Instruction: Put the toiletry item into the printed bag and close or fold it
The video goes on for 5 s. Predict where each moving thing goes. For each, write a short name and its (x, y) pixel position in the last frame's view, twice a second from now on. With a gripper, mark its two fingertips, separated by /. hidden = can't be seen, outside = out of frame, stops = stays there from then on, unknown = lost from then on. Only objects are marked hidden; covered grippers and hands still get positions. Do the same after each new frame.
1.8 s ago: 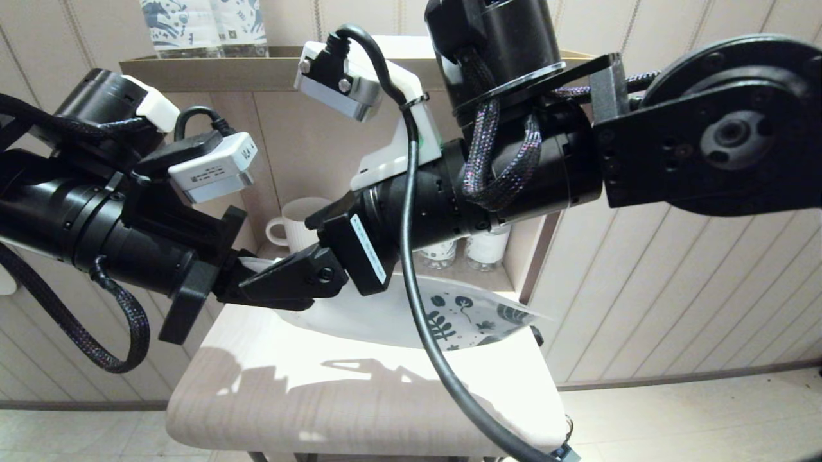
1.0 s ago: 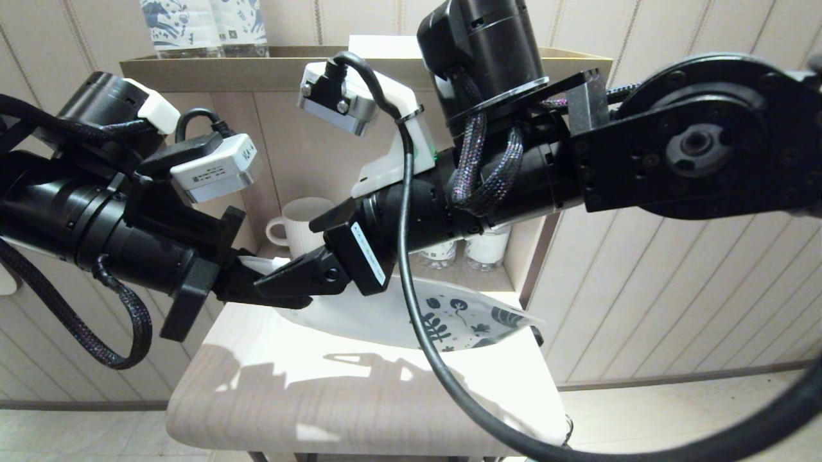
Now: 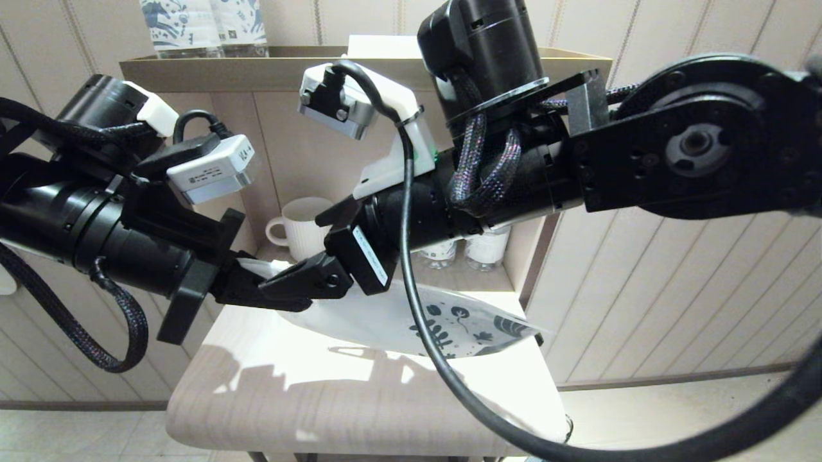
white leaf-print zip bag: (390, 312) (382, 293) (372, 286) (371, 295) (370, 304) (370, 309) stops
robot's left gripper: (308, 298)/(308, 300) (307, 300)/(307, 302) (307, 302)/(307, 303) (306, 316)/(306, 318) (304, 322)/(304, 324) stops
robot's right gripper: (256, 292)/(318, 220) (278, 264)/(301, 238) (290, 251)/(292, 248) (299, 262)/(301, 260) (293, 266)/(300, 257) (270, 292)/(312, 238) (246, 308)/(302, 237) (240, 319)/(300, 242) (236, 324)/(297, 245) (260, 292)/(280, 266) (270, 281)/(274, 276)

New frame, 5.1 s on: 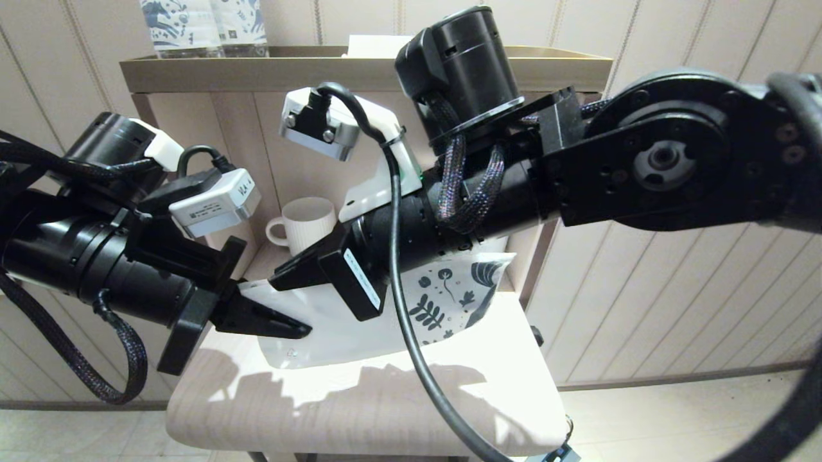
white leaf-print zip bag: (372, 312) (378, 309) (383, 305) (388, 305) (388, 307) (382, 302) (369, 284) (357, 265) (357, 278) (356, 289) (352, 292)
robot's left gripper: (307, 325)/(307, 327) (307, 314)/(306, 315) (303, 308)/(303, 309) (300, 300)/(300, 302) (300, 301)/(300, 302) (302, 300)/(302, 302) (304, 297)/(304, 299) (300, 273)/(300, 273) (306, 265)/(309, 275) (302, 277)/(307, 302) (295, 303)/(293, 354)
robot's right gripper: (271, 281)/(275, 276) (305, 277)/(308, 272) (375, 270)/(377, 265) (484, 276)/(485, 272) (513, 287)/(513, 282) (490, 300)/(504, 257) (485, 309)/(508, 246) (543, 304)/(554, 263) (566, 292)/(566, 289) (561, 290)/(562, 287) (570, 291)/(571, 288)

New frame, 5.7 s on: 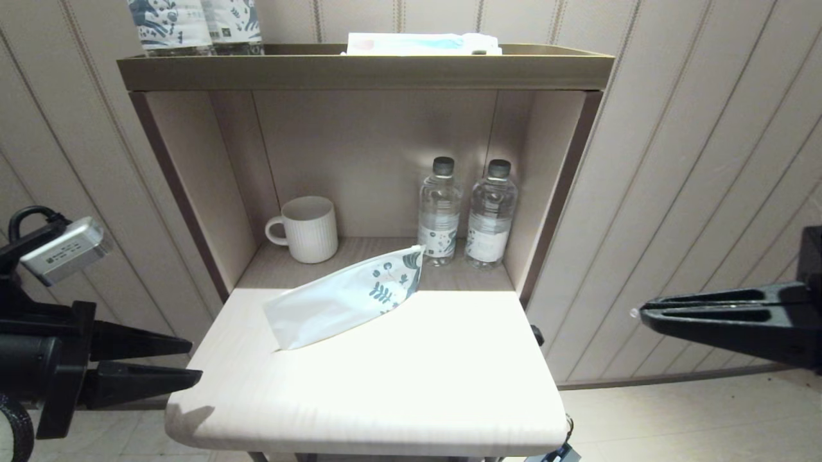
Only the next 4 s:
robot's left gripper: (191, 344)/(199, 372) (101, 370)/(102, 370) outside outside outside outside outside outside outside
robot's right gripper: (642, 315)/(642, 312) (798, 333)/(799, 330) outside outside outside outside outside outside outside

